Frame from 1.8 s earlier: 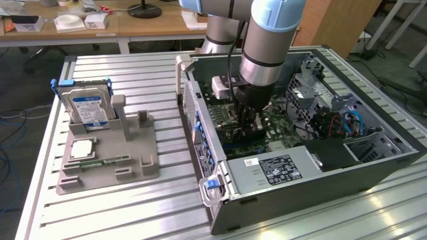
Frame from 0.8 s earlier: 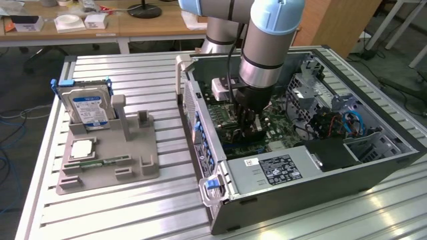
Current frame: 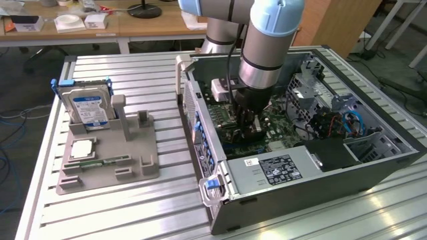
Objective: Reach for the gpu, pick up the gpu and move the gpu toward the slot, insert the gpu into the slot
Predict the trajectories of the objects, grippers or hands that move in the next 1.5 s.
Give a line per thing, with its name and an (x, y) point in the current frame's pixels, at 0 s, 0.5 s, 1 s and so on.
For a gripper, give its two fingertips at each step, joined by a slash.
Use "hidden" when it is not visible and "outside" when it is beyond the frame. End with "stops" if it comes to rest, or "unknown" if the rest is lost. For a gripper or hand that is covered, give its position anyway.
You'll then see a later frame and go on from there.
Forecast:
gripper: (239, 135)/(241, 140) (240, 132)/(243, 139) (241, 128)/(244, 135) (243, 125)/(245, 129)

